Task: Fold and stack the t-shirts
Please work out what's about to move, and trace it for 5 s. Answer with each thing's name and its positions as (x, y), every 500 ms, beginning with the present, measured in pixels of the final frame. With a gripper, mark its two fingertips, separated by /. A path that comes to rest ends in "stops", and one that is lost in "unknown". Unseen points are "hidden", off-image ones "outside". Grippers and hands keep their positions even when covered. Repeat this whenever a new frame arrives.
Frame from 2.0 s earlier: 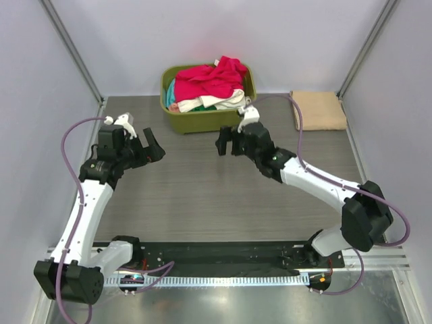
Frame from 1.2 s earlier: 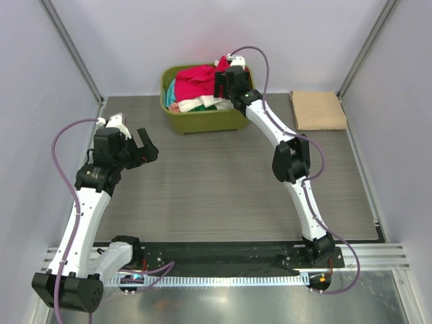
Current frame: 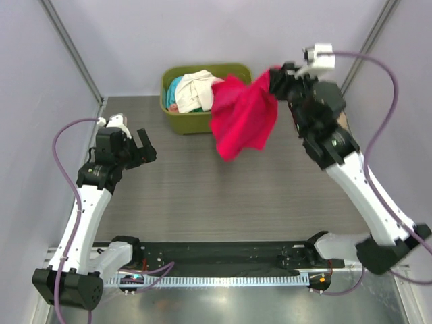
red t-shirt: (244, 115) (256, 186) (258, 201) (258, 201) (258, 201) (258, 201) (258, 201) (258, 201) (258, 201) (256, 201) (252, 199)
olive green bin of clothes: (208, 99) (208, 99) (208, 99) (206, 100) (129, 129) (96, 140) (109, 109) stops
robot's left gripper: (131, 158)/(155, 150) (133, 140)/(157, 133) (148, 97)/(169, 90) (165, 107)/(167, 106) (105, 163)/(106, 161) (92, 178)/(92, 176) (104, 141)/(105, 128) (125, 130)/(137, 114) (198, 184)/(212, 183) (210, 189)/(220, 189) (217, 184)/(219, 184)
robot's right gripper: (268, 68)/(280, 68) (270, 143)/(295, 148) (251, 168)/(272, 170) (255, 171)/(276, 173) (249, 175)/(270, 177) (247, 178)/(266, 180) (251, 179)/(271, 181) (260, 177)/(282, 183) (281, 179)/(301, 190) stops

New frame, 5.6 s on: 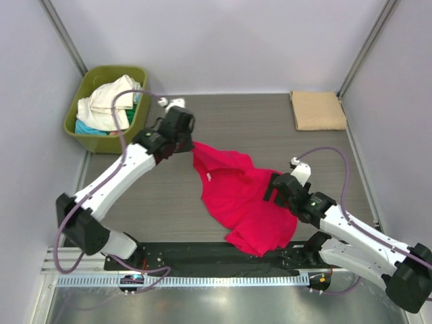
red t-shirt: (246, 198) (228, 200) (227, 200) (225, 200) (209, 204) (196, 219) (200, 220) (202, 218) (210, 207) stops
robot's left gripper: (189, 143)/(189, 143) (165, 158)/(165, 158) (163, 166)/(163, 166) (160, 165)/(160, 165) (157, 157)/(157, 157) (150, 153)/(150, 153) (150, 157)/(150, 157) stops
robot's right gripper: (266, 192)/(288, 199) (260, 186)/(281, 193) (262, 182)/(277, 187) (257, 181)/(257, 181) (197, 229)/(197, 229) (219, 212)/(242, 203) (252, 224)/(269, 225) (249, 215)/(250, 215) (237, 159)/(255, 159) (259, 164)/(274, 168) (254, 166)/(261, 168)

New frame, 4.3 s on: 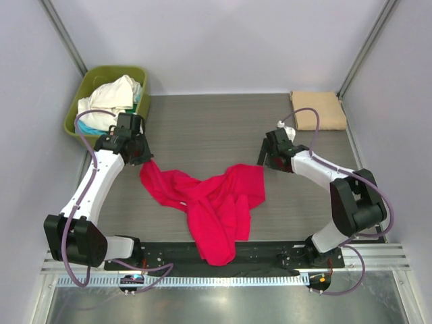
red t-shirt: (211, 206) (211, 206) (211, 206) (212, 198) (219, 182) (228, 164) (197, 174) (223, 181) (244, 211) (244, 211) (241, 203)
robot's left gripper: (148, 160)/(148, 160) (148, 160)/(148, 160) (148, 159)/(148, 159) (147, 154)/(147, 154) (131, 118)/(131, 118) (86, 114)/(86, 114) (37, 84)/(37, 84) (148, 101)/(164, 94) (140, 120)/(161, 109) (183, 166)/(202, 162) (193, 159)/(211, 155)
robot's right gripper: (260, 163)/(277, 167) (254, 167)/(265, 170) (256, 167)/(256, 167) (259, 153)/(259, 153) (292, 118)/(292, 118) (340, 118)/(340, 118) (367, 109)/(367, 109) (284, 131)/(304, 136) (279, 127)/(301, 135) (272, 161)/(294, 168) (264, 158)/(284, 164)

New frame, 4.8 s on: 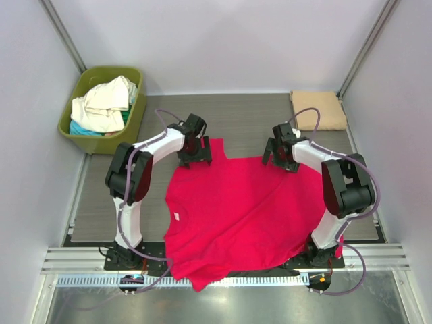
red t-shirt: (244, 211) (237, 187) (231, 172) (230, 171) (230, 171) (230, 171) (230, 171) (230, 171) (232, 168) (233, 163) (231, 154)
robot's left gripper: (191, 167)/(209, 164) (185, 131)/(201, 126) (161, 108)/(180, 100) (165, 146)/(189, 142) (167, 221)/(191, 218) (169, 250)/(188, 247) (180, 250)/(184, 249) (181, 241)/(181, 241) (178, 234)/(178, 234) (172, 190)/(172, 190) (166, 142)/(166, 142)
robot's right gripper: (267, 165)/(287, 171) (252, 137)/(271, 143) (243, 121)/(260, 129) (262, 125)/(282, 133) (281, 155)/(301, 167) (291, 159)/(310, 172) (315, 179)/(328, 198) (312, 185)/(323, 204) (316, 195)/(317, 195) (316, 180)/(316, 181) (310, 158)/(310, 158)

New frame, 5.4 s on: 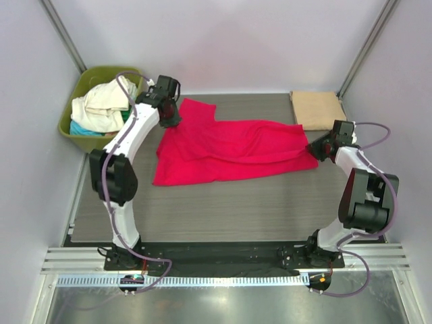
red t-shirt: (228, 148) (228, 148) (228, 148) (228, 148) (228, 133) (225, 148) (224, 162) stops
robot's left gripper: (174, 125)/(175, 125) (153, 159)/(173, 151) (155, 188)/(171, 178) (161, 179)/(169, 174) (164, 133)/(164, 133) (152, 183)/(152, 183) (140, 192)/(151, 181) (142, 165)/(160, 150) (163, 110)/(180, 103) (162, 117)/(176, 111) (173, 116)/(175, 115)
robot's right gripper: (307, 147)/(309, 151) (306, 155)/(316, 170) (310, 163)/(315, 172) (311, 163)/(311, 164) (311, 141)/(311, 141) (304, 186)/(304, 186) (305, 185)/(309, 194) (308, 163)/(318, 181) (301, 157)/(313, 173) (297, 154)/(310, 168) (293, 153)/(308, 167)

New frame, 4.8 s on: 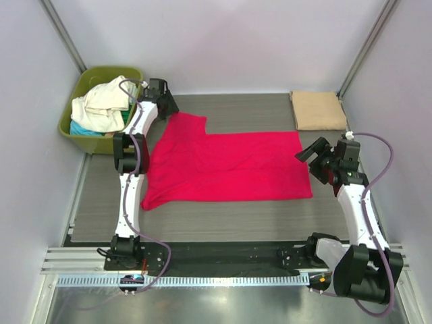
red t-shirt: (223, 164) (223, 164) (223, 164) (223, 164) (223, 164) (224, 165) (225, 168) (225, 173) (225, 177) stops
robot's left gripper: (168, 118)/(178, 112) (174, 115)/(174, 115) (174, 114)/(174, 114) (174, 114)/(174, 114) (173, 114)/(173, 114) (170, 124)/(170, 124) (167, 140)/(167, 140) (161, 150)/(161, 150) (157, 162)/(157, 162) (151, 166)/(151, 166) (144, 180)/(155, 173)
robot's right gripper: (296, 156)/(310, 170) (296, 142)/(311, 155) (289, 134)/(300, 141) (290, 131)/(300, 136) (290, 133)/(290, 133) (290, 140)/(290, 140) (294, 146)/(294, 146) (298, 151)/(298, 151) (303, 159)/(303, 159) (306, 162)/(307, 162) (296, 157)/(314, 170)

